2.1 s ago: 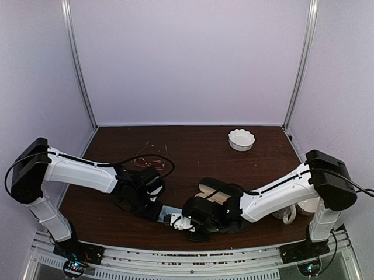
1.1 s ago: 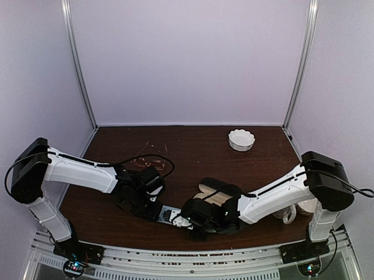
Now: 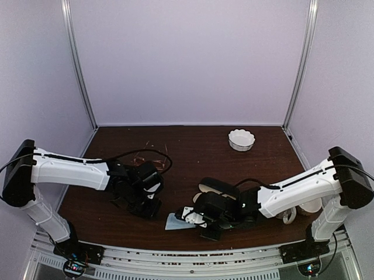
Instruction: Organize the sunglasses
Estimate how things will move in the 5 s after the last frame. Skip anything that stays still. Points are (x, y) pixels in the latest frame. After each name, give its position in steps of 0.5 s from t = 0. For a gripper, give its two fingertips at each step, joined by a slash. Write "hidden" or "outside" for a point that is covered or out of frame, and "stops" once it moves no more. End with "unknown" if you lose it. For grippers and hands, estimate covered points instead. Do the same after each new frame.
light blue cleaning cloth: (182, 221) (185, 223) (186, 224) (187, 225) (187, 226) (188, 226) (189, 226) (191, 226) (195, 226) (198, 226) (200, 225)
robot's left gripper: (156, 219)/(156, 219) (160, 217)/(161, 218) (162, 224)/(167, 229) (156, 215)/(165, 231) (163, 224)/(165, 242) (169, 227)/(168, 238) (174, 231)/(174, 231) (173, 230)/(173, 230) (177, 229)/(177, 229) (180, 228)/(180, 228) (183, 226)/(183, 226)
robot's right gripper: (197, 226)/(197, 226) (201, 226)/(201, 226) (202, 228)/(202, 228) (203, 230)/(203, 230) (203, 231)/(203, 231) (203, 231)/(203, 231) (204, 232)/(204, 232) (204, 232)/(204, 232) (205, 231)/(205, 231) (209, 230)/(209, 230) (212, 227)/(212, 227)

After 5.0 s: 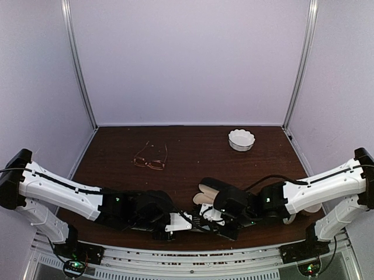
light blue cleaning cloth: (200, 225) (203, 221) (205, 219) (207, 217) (210, 214) (212, 211) (214, 210) (224, 206) (222, 206) (220, 207) hidden
robot's left gripper: (183, 225)/(183, 225) (188, 217)/(188, 217) (190, 211)/(190, 211) (192, 209)/(192, 209) (194, 204)/(194, 204) (196, 201)/(196, 201) (197, 200)/(197, 200) (195, 201)/(195, 201) (194, 201)/(194, 201) (188, 196)/(189, 201) (171, 202)/(172, 209)
robot's right gripper: (212, 226)/(212, 226) (217, 220)/(217, 220) (220, 215)/(220, 214) (222, 213)/(222, 213) (225, 209)/(225, 209) (228, 207)/(228, 207) (229, 205)/(229, 205) (232, 206)/(232, 206) (233, 206)/(233, 206) (225, 202)/(226, 202) (209, 210)/(210, 209)

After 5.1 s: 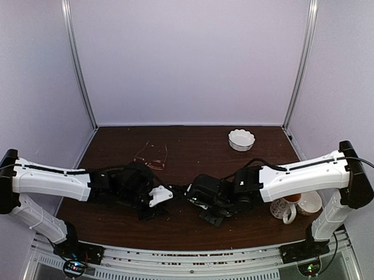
light blue cleaning cloth: hidden (195, 217) (186, 221) (191, 239) (196, 242) (201, 239) (206, 235) stops
robot's left gripper: (166, 205)/(167, 212) (156, 206)/(157, 213) (154, 202)/(156, 211) (160, 210)/(163, 219) (169, 212)/(172, 220) (187, 224)/(188, 233) (193, 227)/(197, 237) (197, 225)/(202, 236) (188, 233)/(194, 242) (192, 233)/(196, 241) (193, 238)/(194, 239)
robot's right gripper: (205, 211)/(205, 211) (193, 212)/(193, 212) (187, 217)/(187, 217) (191, 234)/(191, 234) (212, 223)/(212, 223) (215, 225)/(215, 225) (215, 224)/(215, 224) (216, 225)/(216, 225) stops

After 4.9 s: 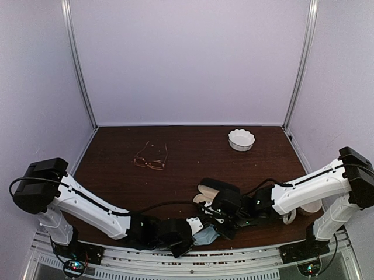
light blue cleaning cloth: (205, 235) (203, 235) (202, 231) (203, 228) (204, 232) (205, 232) (205, 232) (204, 230) (203, 225) (203, 222) (205, 215)
robot's left gripper: (193, 236)/(195, 240) (191, 236)/(191, 236) (184, 227)/(184, 228) (183, 227)/(187, 235) (186, 224)/(191, 234) (186, 226)/(191, 234) (192, 231)/(192, 231) (189, 227)/(189, 227) (184, 222)/(184, 222) (185, 215)/(185, 215) (190, 206)/(190, 206)
robot's right gripper: (215, 227)/(215, 227) (215, 226)/(215, 226) (215, 222)/(215, 221) (214, 219)/(214, 219) (215, 225)/(216, 225) (217, 226)/(217, 226) (217, 226)/(217, 226) (217, 224)/(217, 224) (217, 222)/(217, 222) (217, 219)/(217, 219) (221, 213)/(221, 213)

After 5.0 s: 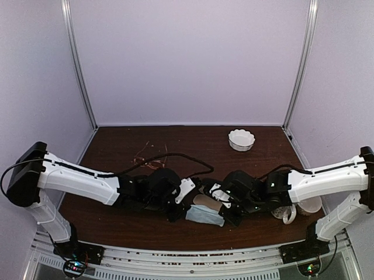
light blue cleaning cloth: (205, 215) (209, 213) (211, 210) (211, 209) (212, 207) (213, 205) stops
robot's left gripper: (189, 207)/(189, 207) (194, 201)/(194, 202) (197, 200)/(197, 200) (198, 198)/(198, 198) (200, 195)/(200, 195) (201, 194)/(201, 194) (201, 194)/(201, 194) (200, 194)/(202, 196) (197, 186)/(201, 191) (171, 158)/(178, 165) (122, 138)/(147, 148)
robot's right gripper: (220, 213)/(220, 213) (224, 208)/(224, 208) (226, 207)/(227, 207) (226, 204)/(226, 203) (229, 202)/(229, 202) (228, 202)/(228, 202) (228, 202)/(228, 202) (227, 205)/(230, 202) (227, 202)/(231, 197) (229, 187)/(237, 180) (230, 170)/(248, 158)

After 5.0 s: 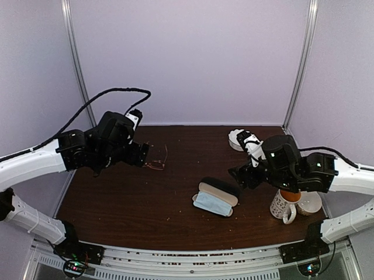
brown-framed sunglasses: (151, 159) (151, 159) (151, 159) (151, 159) (152, 159) (154, 159) (152, 158) (147, 165) (145, 175) (147, 178) (150, 176)
robot's left gripper: (122, 138)/(147, 148) (112, 150)/(135, 146) (121, 163)/(139, 150) (131, 166)/(143, 153) (139, 160)/(142, 156) (140, 164)/(144, 159) (139, 161)/(140, 160) (133, 162)/(134, 161) (135, 171)/(136, 171) (144, 168)/(144, 168) (151, 165)/(151, 165)
robot's right gripper: (230, 170)/(248, 158) (237, 163)/(261, 154) (238, 164)/(262, 156) (236, 169)/(260, 161) (237, 174)/(261, 165) (237, 174)/(260, 166) (236, 176)/(260, 167) (235, 176)/(258, 167) (229, 176)/(248, 166) (214, 188)/(225, 173) (207, 202)/(212, 182)

